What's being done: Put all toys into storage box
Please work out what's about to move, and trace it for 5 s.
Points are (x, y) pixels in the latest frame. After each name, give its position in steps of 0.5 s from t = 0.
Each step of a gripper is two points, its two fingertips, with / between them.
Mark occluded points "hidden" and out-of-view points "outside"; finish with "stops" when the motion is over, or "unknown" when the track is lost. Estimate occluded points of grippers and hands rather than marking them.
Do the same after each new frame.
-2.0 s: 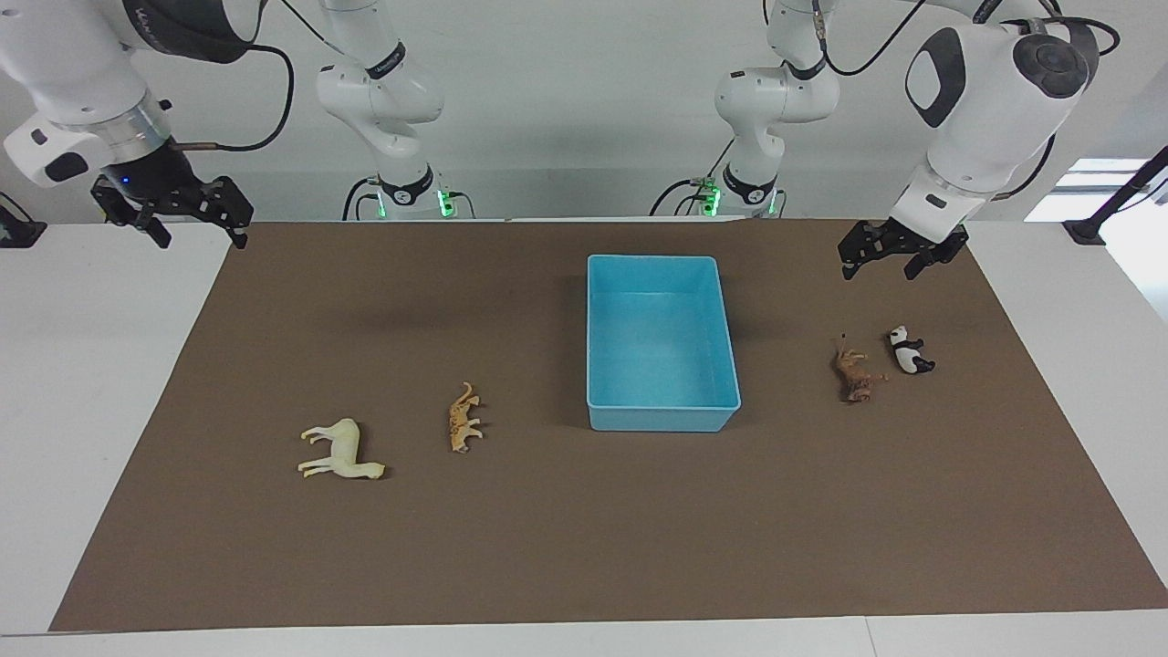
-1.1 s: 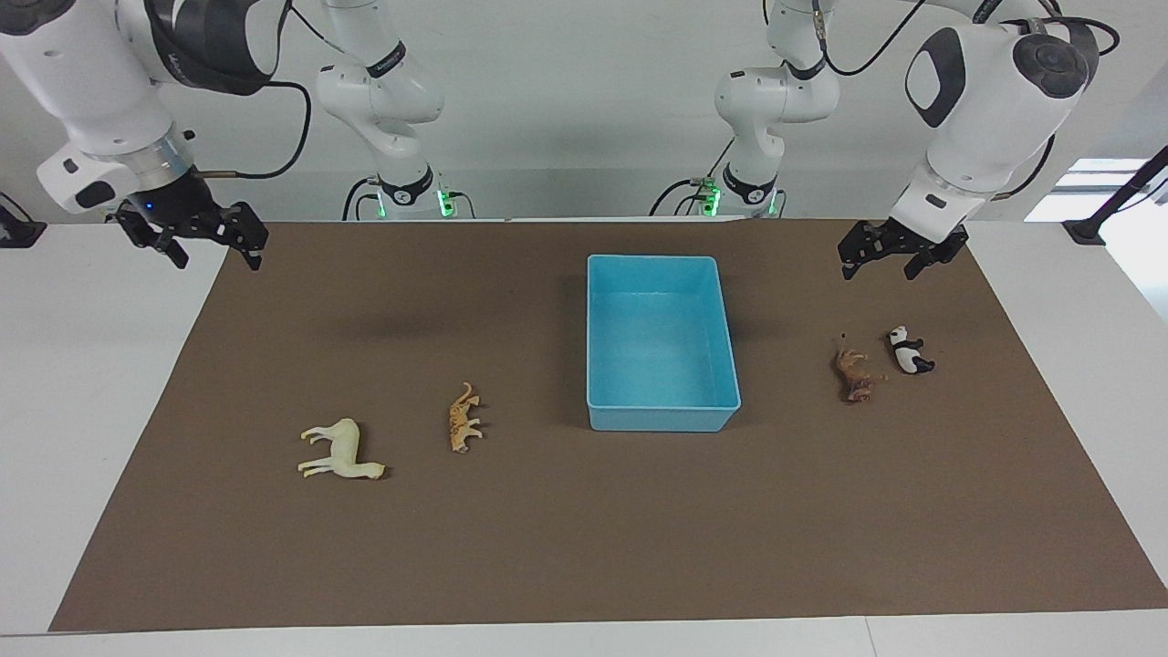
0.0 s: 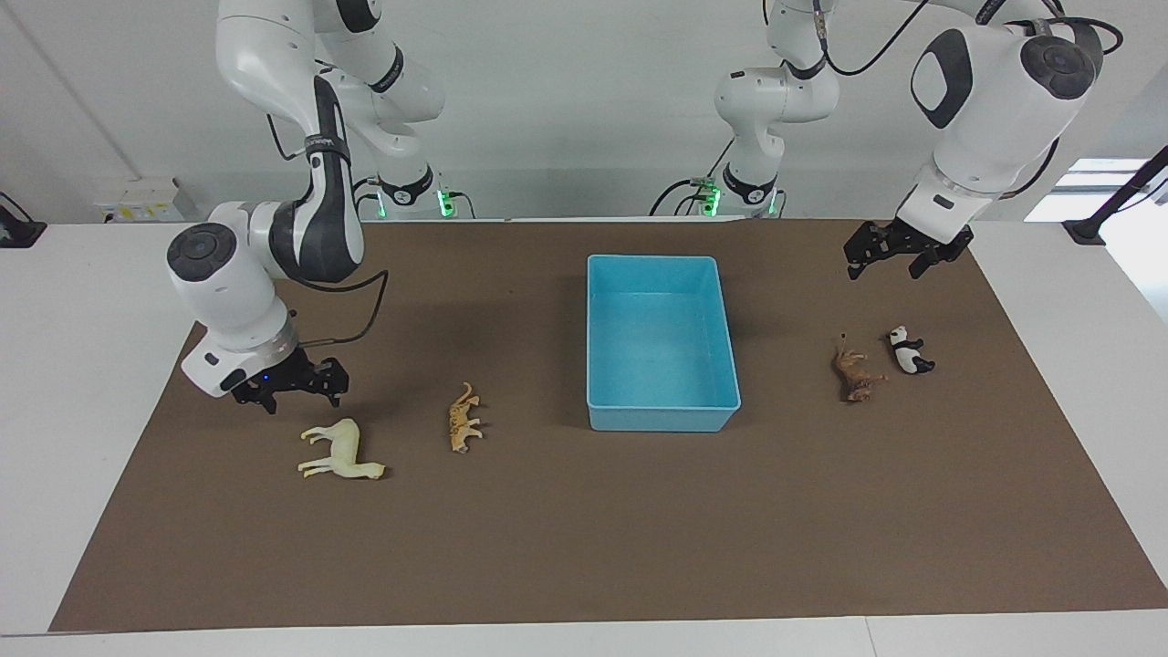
cream toy horse: (341, 453) (341, 453) (341, 453) (341, 457) (333, 445) (300, 401) (281, 368) (281, 365) (335, 362) (566, 348) (646, 355)
toy panda: (909, 352) (909, 352) (909, 352) (910, 352) (916, 349) (851, 327) (742, 306) (680, 339) (691, 338) stops
robot's left gripper: (867, 283)/(923, 280) (911, 317)/(960, 310) (905, 349)/(948, 340) (892, 359)/(925, 352) (904, 356)/(923, 353) (815, 329)/(835, 322) (671, 319)/(684, 312) (678, 323)/(718, 301) (808, 345)/(853, 331) (866, 378)/(914, 369) (852, 386)/(899, 378)
robot's right gripper: (280, 420)/(338, 413) (312, 444)/(368, 433) (311, 453)/(366, 441) (329, 453)/(357, 447) (329, 445)/(354, 439) (282, 380)/(311, 375) (267, 357)/(298, 351) (282, 356)/(313, 352) (483, 315)/(511, 314) (618, 334)/(642, 333) (632, 335)/(662, 337)

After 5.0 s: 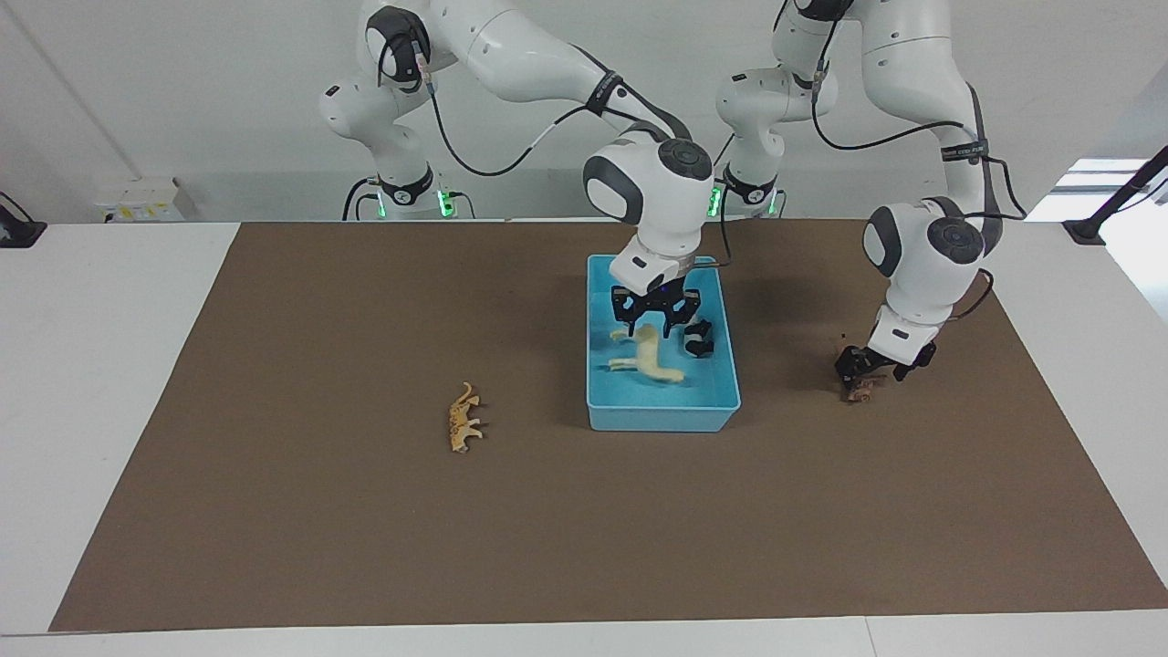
orange toy tiger: (464, 420) (464, 420) (464, 420) (464, 420) (463, 420) (460, 423) (464, 419) (576, 375) (653, 350) (653, 387) (652, 387)
brown toy lion: (854, 374) (857, 378) (864, 377) (795, 350) (725, 333) (683, 389) (672, 391) stops
robot's left gripper: (851, 386)/(898, 378) (845, 390)/(888, 383) (858, 391)/(880, 387) (808, 368)/(830, 359) (690, 347)/(712, 334) (722, 344)/(762, 318) (814, 309)/(864, 293) (850, 305)/(903, 295) (841, 292)/(894, 287) (835, 301)/(889, 297) (824, 291)/(879, 289)
robot's right gripper: (630, 335)/(662, 336) (555, 328)/(611, 338) (407, 409)/(464, 415) (423, 421)/(476, 421) (426, 426)/(477, 425) (434, 438)/(476, 435) (460, 432)/(469, 431) (569, 390)/(579, 390) (640, 364)/(658, 363) (592, 352)/(647, 355) (386, 363)/(453, 362)

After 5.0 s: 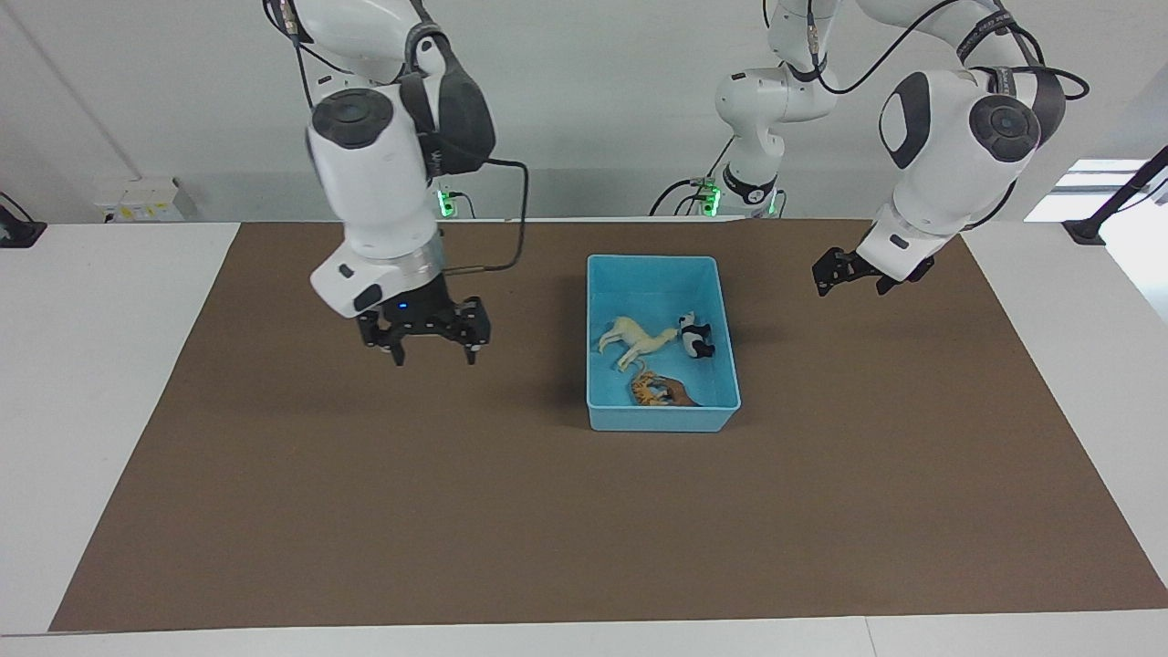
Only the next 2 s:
robot's left gripper: (826, 292)/(880, 290) (822, 293)/(877, 291) (827, 293)/(883, 290) (843, 276)/(903, 275) (832, 271)/(893, 271)
robot's right gripper: (407, 360)/(473, 360) (241, 370)/(309, 371) (200, 283)/(263, 290) (197, 267)/(261, 271) (181, 265)/(247, 269)

